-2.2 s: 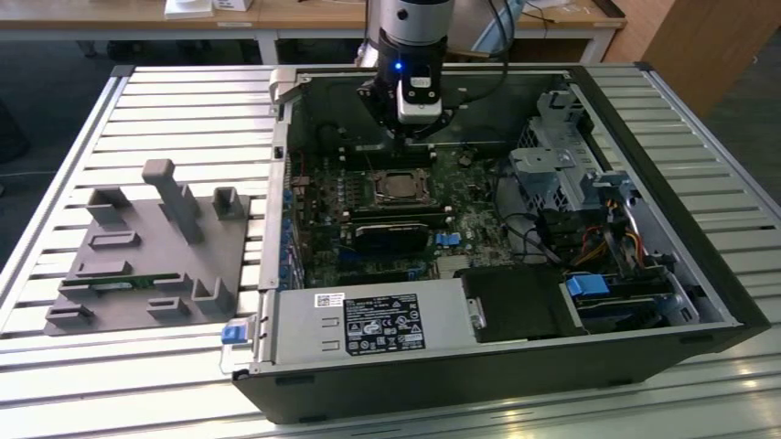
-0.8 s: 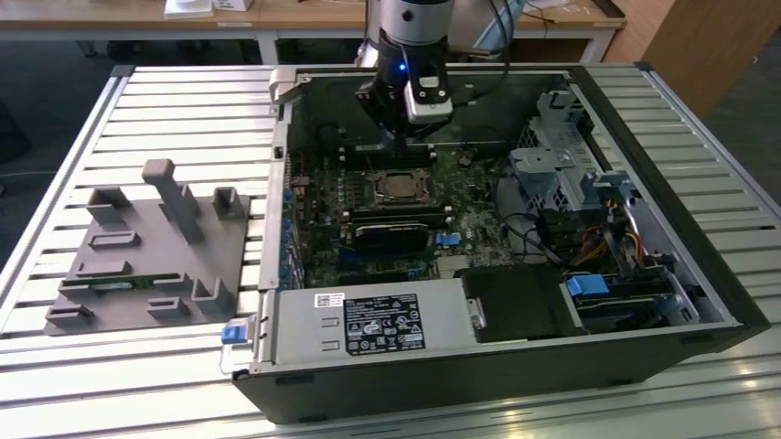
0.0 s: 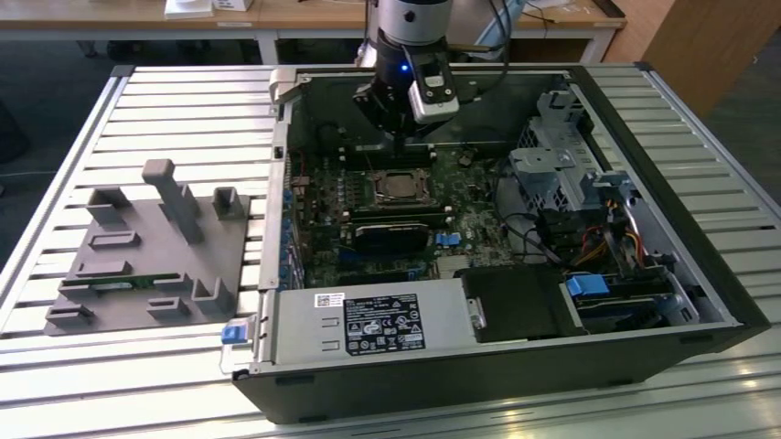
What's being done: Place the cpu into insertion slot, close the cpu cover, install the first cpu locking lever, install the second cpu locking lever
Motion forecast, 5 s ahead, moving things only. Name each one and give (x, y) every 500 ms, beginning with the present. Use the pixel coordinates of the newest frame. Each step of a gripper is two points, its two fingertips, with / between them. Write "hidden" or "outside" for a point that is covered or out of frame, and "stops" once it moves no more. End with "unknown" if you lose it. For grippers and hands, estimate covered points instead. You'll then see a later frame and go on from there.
gripper: (399, 152)/(399, 152) (394, 152)/(393, 152) (394, 151)/(394, 151) (394, 151)/(394, 151) (397, 151)/(397, 151) (398, 151)/(397, 151) (398, 151)/(397, 151) (397, 151)/(397, 151) (397, 150)/(396, 150) (391, 151)/(390, 151) (382, 151)/(382, 151)

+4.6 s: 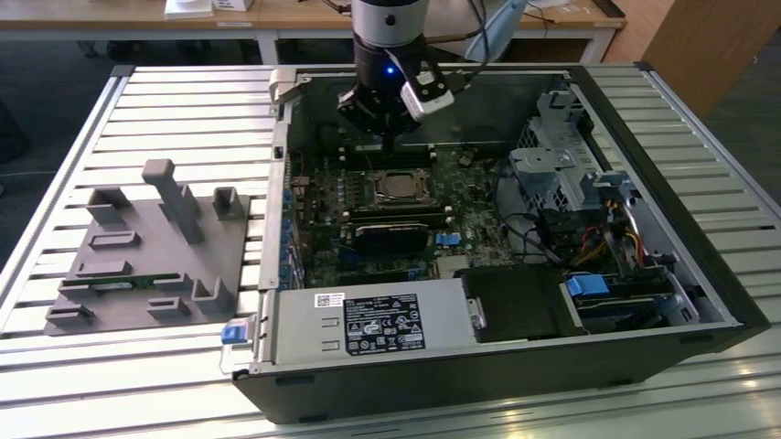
gripper: (389, 151)/(389, 151) (381, 151)/(381, 151) (374, 152)/(373, 152) (367, 153)/(366, 153) (362, 153)/(361, 153) (357, 152)/(357, 152) stops

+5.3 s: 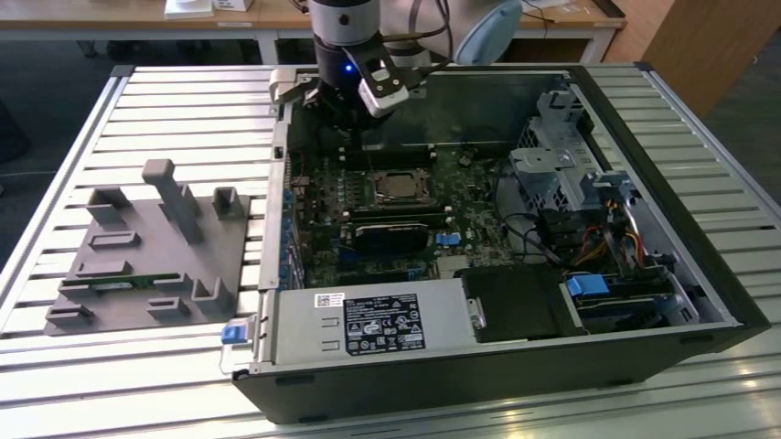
metal CPU locking lever: (369, 161) (370, 160) (373, 159) (379, 159) (385, 160) stops
gripper: (357, 146)/(357, 146) (360, 146)/(359, 146) (366, 146)/(366, 146) (376, 146)/(376, 146) (388, 146)/(388, 146) (390, 144)/(390, 144) (391, 148)/(390, 148) stops

